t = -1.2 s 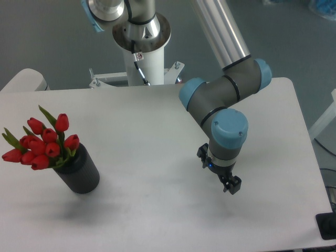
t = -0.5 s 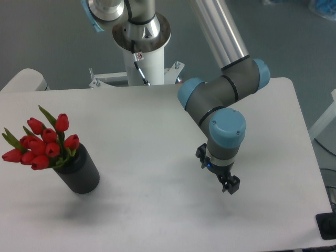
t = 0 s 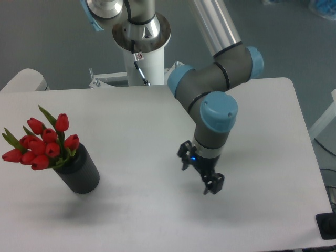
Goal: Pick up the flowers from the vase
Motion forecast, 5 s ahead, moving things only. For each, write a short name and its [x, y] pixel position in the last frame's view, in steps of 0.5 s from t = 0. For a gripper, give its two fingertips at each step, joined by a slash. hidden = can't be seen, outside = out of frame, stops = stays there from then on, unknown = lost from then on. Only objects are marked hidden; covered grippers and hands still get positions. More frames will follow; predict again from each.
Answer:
red tulip bouquet: [47, 147] [47, 147] [47, 147] [47, 147] [47, 147] [47, 147] [47, 146] [45, 146] [47, 146] [51, 145] [59, 143]
gripper: [207, 190]/[186, 168] [164, 189]/[145, 164] [137, 172]/[119, 147] [116, 166]/[98, 139] [78, 161]/[64, 131] [72, 167]/[59, 136] [64, 167]/[52, 137] [53, 160]/[49, 147] [56, 158]/[52, 148] [54, 158]/[48, 147] [60, 157]/[53, 145]

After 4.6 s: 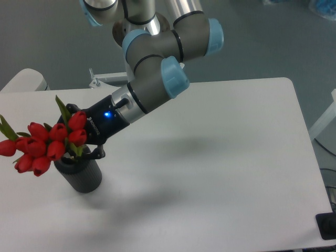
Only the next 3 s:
red tulip bouquet: [51, 145] [60, 142] [78, 138] [102, 139] [145, 161] [184, 184] [197, 181]
black cylindrical vase: [78, 169] [83, 166] [81, 163] stops
gripper: [54, 159]/[47, 147] [61, 157]/[53, 145] [76, 152]/[67, 139] [91, 150]/[81, 137] [139, 181]/[129, 171] [190, 193]/[182, 188] [210, 179]/[204, 175]

